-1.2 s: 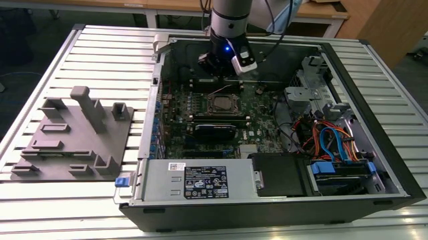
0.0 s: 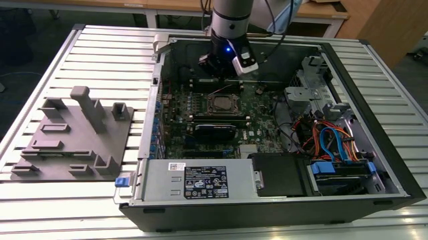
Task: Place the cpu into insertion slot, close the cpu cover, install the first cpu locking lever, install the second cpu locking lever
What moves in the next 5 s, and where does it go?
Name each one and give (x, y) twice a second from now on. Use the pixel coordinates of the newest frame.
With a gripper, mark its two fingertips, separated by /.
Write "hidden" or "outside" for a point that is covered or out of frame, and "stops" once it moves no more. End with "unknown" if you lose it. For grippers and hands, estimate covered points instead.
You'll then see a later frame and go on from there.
gripper: (220, 91)/(220, 91) (221, 91)/(221, 91) (223, 91)/(223, 91) (224, 92)/(224, 92) (225, 93)/(225, 93) (226, 94)/(226, 94) (227, 94)/(227, 94) stops

